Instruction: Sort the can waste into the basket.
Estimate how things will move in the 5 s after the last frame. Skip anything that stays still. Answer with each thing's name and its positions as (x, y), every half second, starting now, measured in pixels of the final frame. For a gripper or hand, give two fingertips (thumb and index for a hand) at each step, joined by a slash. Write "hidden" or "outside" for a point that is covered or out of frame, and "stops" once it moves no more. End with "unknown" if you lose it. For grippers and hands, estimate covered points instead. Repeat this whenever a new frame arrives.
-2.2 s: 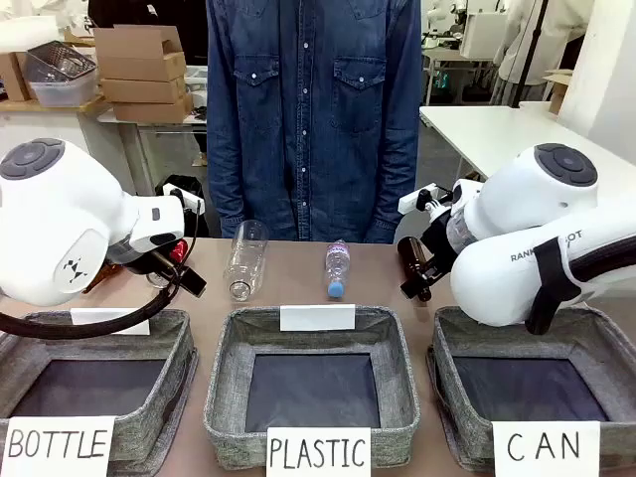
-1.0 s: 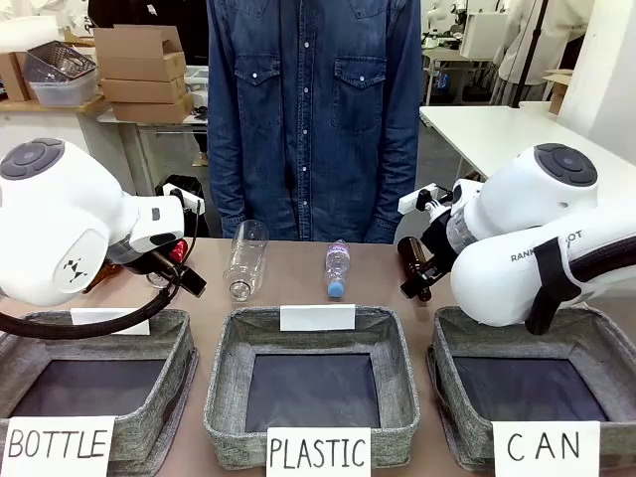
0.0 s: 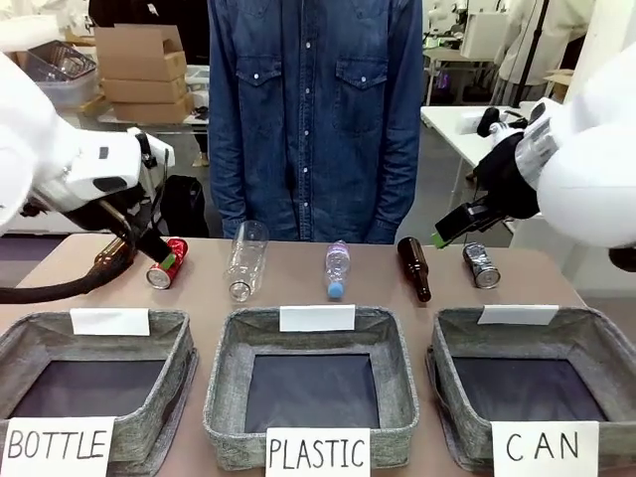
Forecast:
large clear plastic bottle: (246, 260) (246, 260) (246, 260) (246, 260) (245, 261) (243, 261) (273, 194) (291, 137) (304, 195) (322, 309) (324, 372)
hand on the left: outside outside outside outside (272, 227)/(262, 237) (269, 251)/(250, 258) (272, 168)/(274, 209) (265, 118)/(302, 167) (279, 161)/(321, 205) (307, 235)/(340, 286) (331, 318)/(339, 353)
robot's left gripper: (168, 261)/(134, 236) (115, 237)/(110, 235) (67, 172)/(94, 212) (64, 174)/(91, 215) stops
robot's right gripper: (481, 227)/(439, 239) (512, 227)/(499, 203) (577, 231)/(593, 174) (570, 242)/(584, 186) (572, 243)/(546, 211) (586, 233)/(547, 212) (562, 235)/(521, 222) (534, 251)/(495, 242) (506, 270)/(470, 262) (501, 273)/(465, 266) (484, 276)/(474, 274)

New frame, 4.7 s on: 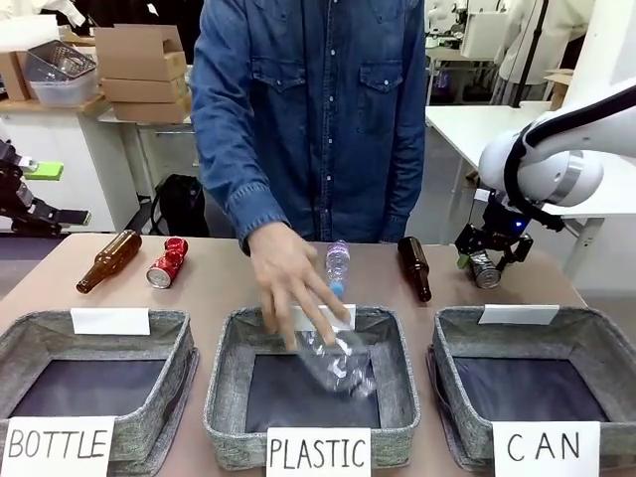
large clear plastic bottle: (329, 355) (320, 384) stops
small plastic bottle with blue cap: (337, 268) (337, 268) (337, 268) (337, 268) (337, 268) (337, 268) (337, 268) (337, 268) (336, 268) (327, 222) (318, 135)
crushed black and silver can: (481, 265) (480, 265) (486, 263) (503, 248) (564, 261) (590, 301) (581, 361) (570, 402) stops
hand on the left: (319, 264)/(348, 318) (339, 354)/(334, 377) (306, 256)/(311, 274) (267, 241)/(262, 255) outside outside outside outside outside outside outside
hand on the right: outside outside outside outside outside outside outside (342, 223)/(344, 239) (322, 247)/(330, 260) (323, 200)/(326, 231) (332, 120)/(300, 149)
robot's right gripper: (501, 273)/(465, 266) (493, 278)/(466, 273) (489, 277)/(471, 274) (502, 265)/(484, 262) (584, 269)/(576, 269) (616, 326)/(632, 341) (609, 308)/outside (604, 300)/(633, 331) (584, 277)/(614, 289) (542, 216)/(552, 176) (509, 203)/(507, 155)

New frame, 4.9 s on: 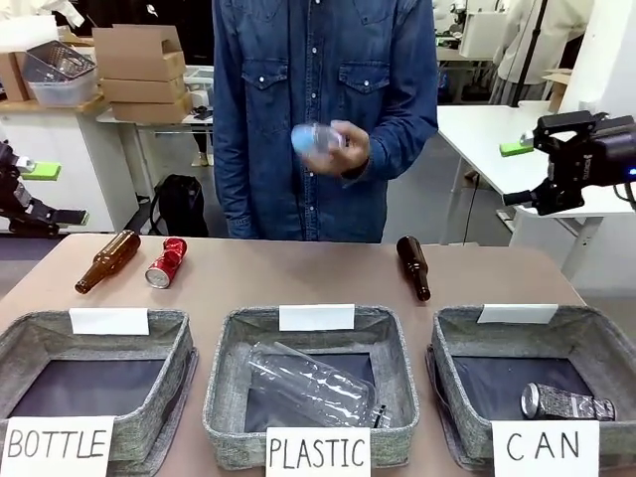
small plastic bottle with blue cap: (319, 140) (312, 115) (286, 244) (273, 359) (281, 415) (287, 416) stops
crushed red can: (167, 262) (167, 262) (167, 262) (167, 262) (167, 262) (167, 262) (167, 262) (173, 263) (178, 263) (184, 263) (185, 263)
hand on the right: (333, 123)/(303, 157) (329, 106)/(288, 118) (285, 232)/(281, 259) (256, 337)/(278, 365) (284, 308)/(303, 322) (343, 211)/(347, 221) (366, 242)/(372, 255) (367, 234)/(370, 246) (368, 225)/(368, 238) (370, 216)/(367, 229) (394, 248)/(420, 260)
robot's left gripper: (62, 175)/(89, 215) (62, 175)/(89, 215) (62, 175)/(89, 215) (62, 175)/(89, 215) (140, 186)/(125, 212) (185, 235)/(148, 240) (189, 250)/(153, 253) (202, 268)/(166, 269) (203, 265)/(167, 267) (204, 270)/(184, 271) (203, 274)/(188, 275)

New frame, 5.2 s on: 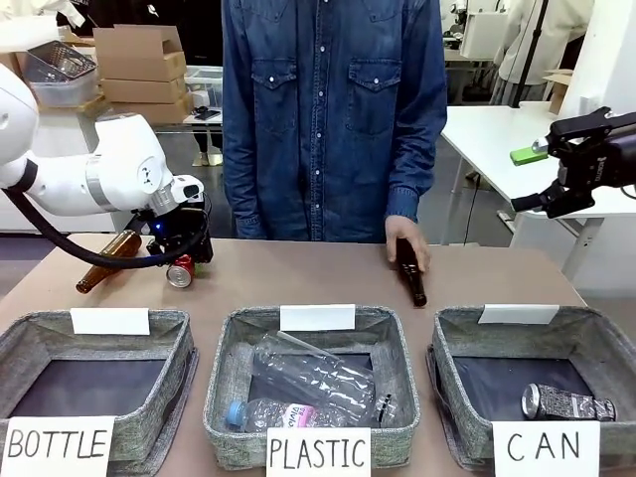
crushed red can: (184, 262) (176, 229) (82, 232) (3, 261) hidden hidden hidden hidden (17, 219) (319, 257) (407, 328)
dark brown glass bottle: (410, 269) (317, 140) (314, 80) (284, 124) (206, 221) (128, 318) (107, 350) (101, 366) (95, 379) (91, 381) (87, 382)
hand on the left: outside outside (277, 177)/(276, 203) (268, 124)/(269, 163) (209, 219)/(187, 251) (150, 314)/(104, 339) (174, 304)/(135, 323) (218, 268)/(195, 281) (246, 240)/(237, 252) outside outside
hand on the right: (392, 260)/(422, 270) (323, 123)/(297, 149) (332, 80)/(294, 89) (340, 109)/(310, 121) (358, 169)/(343, 180) (375, 229)/(377, 240) outside outside outside outside outside
robot's left gripper: (202, 275)/(190, 275) (194, 239)/(179, 241) (105, 253)/(103, 254) outside outside/(9, 298) outside outside outside (12, 276)/(24, 267) (325, 288)/(323, 282) (427, 367)/(422, 360)
robot's right gripper: (516, 206)/(516, 158) (516, 205)/(516, 158) (517, 205)/(516, 158) (517, 204)/(517, 157) (517, 204)/(517, 157) (517, 204)/(517, 157) (517, 204)/(517, 157) (517, 204)/(517, 157) (522, 204)/(521, 157) outside outside

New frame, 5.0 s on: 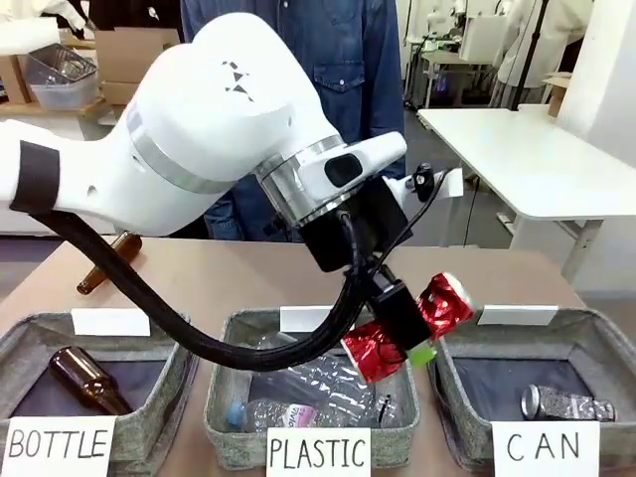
crushed black and silver can: (568, 405) (568, 405) (568, 405) (568, 405) (568, 405) (571, 408) (577, 414) stops
crushed red can: (407, 328) (455, 323) (547, 329) (586, 316) (573, 309) (568, 333) (541, 354) (530, 362) stops
amber glass bottle: (110, 260) (110, 260) (110, 261) (163, 220) (300, 112) (287, 116) (218, 188) (94, 302) (53, 373) (48, 394) (47, 392)
hand on the left: outside outside (153, 233)/(131, 237) (134, 262)/(102, 258) outside (272, 120)/(303, 120) (228, 185)/(224, 199) (110, 294)/(84, 321) (54, 364)/(42, 393) (111, 328)/(108, 350) (226, 232)/(222, 244)
robot's left gripper: (427, 367)/(422, 360) (480, 361)/(471, 352) (541, 360)/(535, 348) (615, 355)/(605, 343) (591, 345)/(563, 305) (597, 350)/(571, 313) (602, 352)/(569, 306) (500, 308)/(475, 271) (484, 330)/(461, 290) (473, 318)/(450, 279) (448, 318)/(425, 280)

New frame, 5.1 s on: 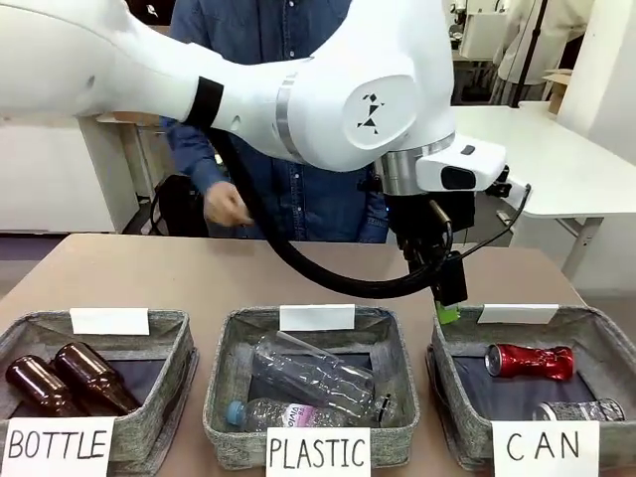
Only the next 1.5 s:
robot's left gripper: (447, 319)/(423, 282) (373, 274)/(343, 259) (200, 193)/(206, 238) (97, 173)/(135, 234)
robot's right gripper: outside outside (514, 224)/(508, 189) (494, 225)/(472, 164)

